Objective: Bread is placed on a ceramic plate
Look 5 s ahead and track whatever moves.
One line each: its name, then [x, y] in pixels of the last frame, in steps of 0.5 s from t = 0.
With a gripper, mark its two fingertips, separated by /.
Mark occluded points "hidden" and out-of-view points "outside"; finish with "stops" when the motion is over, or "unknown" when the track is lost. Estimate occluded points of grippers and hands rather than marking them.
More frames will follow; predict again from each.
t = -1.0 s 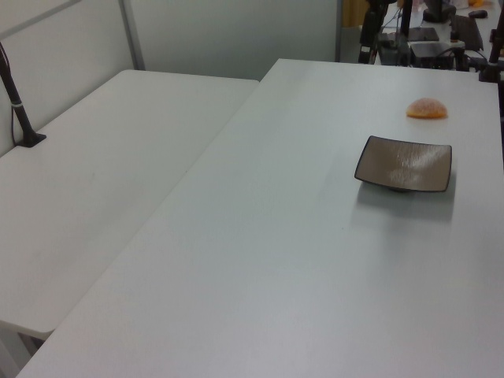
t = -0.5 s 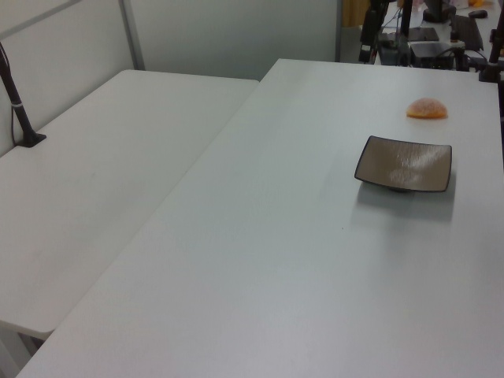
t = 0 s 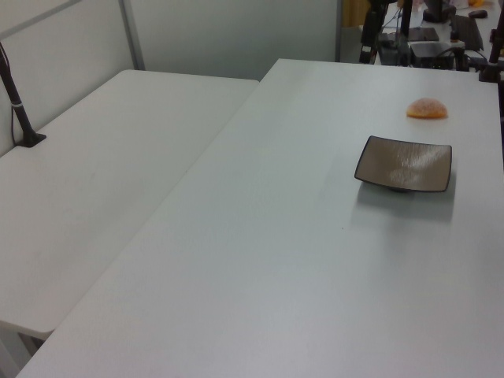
robot gripper: [365, 62]/[373, 49] [383, 63]/[380, 50] [397, 55]/[390, 43] [408, 44]/[408, 33] [420, 47]/[424, 34] [425, 74]/[429, 59] [424, 100]/[428, 84] [428, 110]/[431, 94] [428, 116]/[431, 101] [428, 113]/[430, 105] [428, 103]/[429, 95]

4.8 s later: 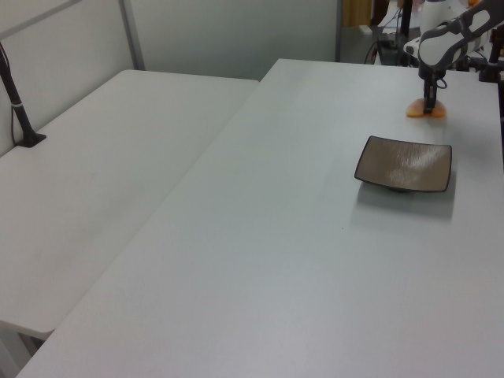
orange bread piece: [426, 109] [426, 85] [424, 69] [416, 80] [416, 112] [411, 143] [409, 159] [408, 163] stops
robot gripper: [428, 113]/[429, 105] [428, 90]/[430, 81] [426, 75]/[428, 66] [418, 85]/[420, 75] [418, 117]/[419, 107] [413, 147]/[414, 137] [411, 165]/[412, 154] [404, 165]/[407, 149] [393, 129]/[396, 110] [391, 85]/[394, 68] [388, 62]/[392, 46]

